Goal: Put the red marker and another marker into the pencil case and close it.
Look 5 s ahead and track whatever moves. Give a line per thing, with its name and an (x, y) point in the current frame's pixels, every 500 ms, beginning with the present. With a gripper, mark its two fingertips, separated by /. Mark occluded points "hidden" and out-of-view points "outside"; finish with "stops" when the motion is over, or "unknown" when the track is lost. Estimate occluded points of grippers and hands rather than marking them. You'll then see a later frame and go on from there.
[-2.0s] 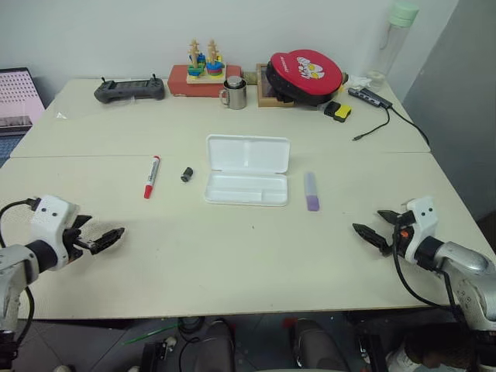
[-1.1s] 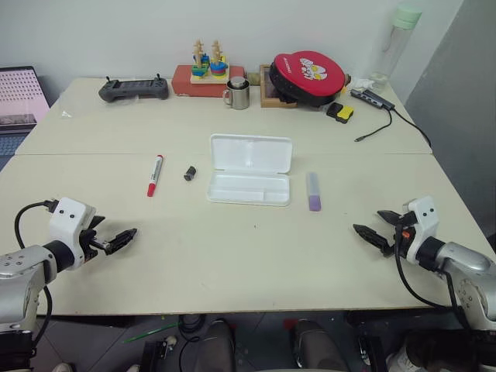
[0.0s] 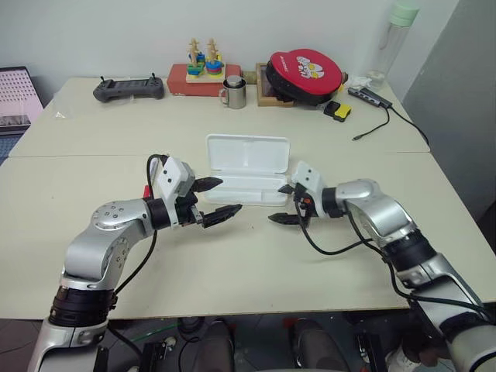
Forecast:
white plastic pencil case: (250, 170) (250, 170) (255, 170) (243, 197) stops
red and white marker: (155, 176) (155, 176) (155, 176) (155, 176) (155, 176) (155, 176) (156, 171) (158, 146) (249, 157) (259, 186) (252, 201)
left gripper: (242, 206)/(223, 181) (230, 205)/(209, 181) (230, 203)/(210, 180) (221, 222)/(202, 197) (176, 187)/(147, 181) (162, 180)/(134, 181) (164, 182)/(143, 182) (160, 163)/(150, 163) (236, 170)/(231, 163) (244, 193)/(241, 185) (236, 204)/(235, 197)
right gripper: (268, 217)/(277, 191) (267, 208)/(269, 197) (267, 209)/(269, 203) (262, 236)/(263, 229) (240, 216)/(246, 187) (225, 195)/(237, 159) (227, 187)/(242, 153) (237, 176)/(253, 142) (281, 185)/(295, 149) (286, 214)/(301, 180) (285, 219)/(301, 186)

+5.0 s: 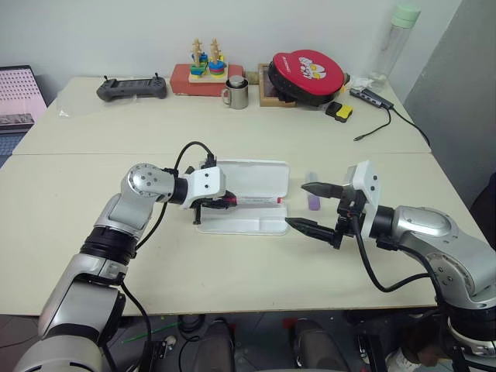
purple highlighter marker: (312, 191) (312, 191) (312, 191) (314, 191) (311, 179) (280, 143) (240, 206) (231, 222) stops
left gripper: (236, 204)/(235, 197) (246, 212)/(244, 187) (281, 201)/(270, 170) (283, 197)/(270, 166) (273, 196)/(258, 166) (226, 202)/(210, 176) (195, 227)/(177, 201) (192, 228)/(172, 203) (187, 195)/(161, 179) (187, 180)/(162, 170) (197, 180)/(178, 171)
right gripper: (285, 219)/(301, 186) (289, 212)/(308, 184) (303, 200)/(322, 188) (307, 200)/(325, 194) (309, 189)/(320, 185) (281, 159)/(294, 149) (246, 215)/(251, 202) (235, 229)/(240, 210) (215, 210)/(225, 176) (219, 178)/(235, 143) (230, 161)/(250, 129)

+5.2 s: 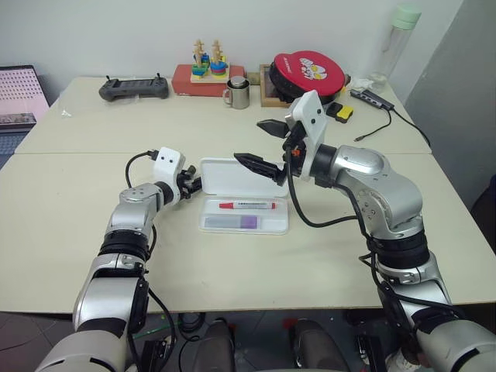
white plastic pencil case: (243, 197) (243, 197) (243, 197) (243, 197) (243, 197) (243, 197) (243, 197) (243, 197) (243, 197) (240, 200) (241, 209)
small black sharpener: (189, 174) (188, 169) (220, 171) (275, 200) (274, 219) (274, 224) (274, 227) (274, 227) (274, 227) (274, 227) hidden
left gripper: (201, 180)/(184, 171) (193, 171)/(185, 168) (224, 173)/(218, 169) (280, 203)/(277, 196) (280, 222)/(277, 214) (282, 229)/(278, 214) (269, 225)/(260, 202) (231, 206)/(213, 183) (207, 196)/(187, 175) (208, 194)/(188, 172) (212, 201)/(193, 178)
right gripper: (234, 154)/(257, 123) (237, 153)/(260, 123) (256, 171)/(276, 139) (280, 206)/(295, 172) (280, 217)/(295, 184) (280, 218)/(295, 186) (275, 199)/(293, 169) (262, 161)/(276, 141) (251, 146)/(256, 140) (245, 162)/(250, 158) (244, 196)/(248, 191)

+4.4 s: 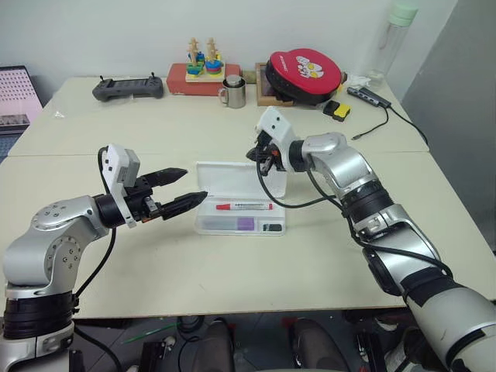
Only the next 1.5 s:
white plastic pencil case: (240, 198) (241, 207) (242, 214) (244, 214)
left gripper: (208, 193)/(188, 171) (211, 199)/(192, 177) (210, 200)/(189, 179) (191, 183)/(164, 173)
right gripper: (246, 156)/(250, 151) (244, 189)/(248, 184) (257, 208)/(262, 203) (317, 178)/(332, 167)

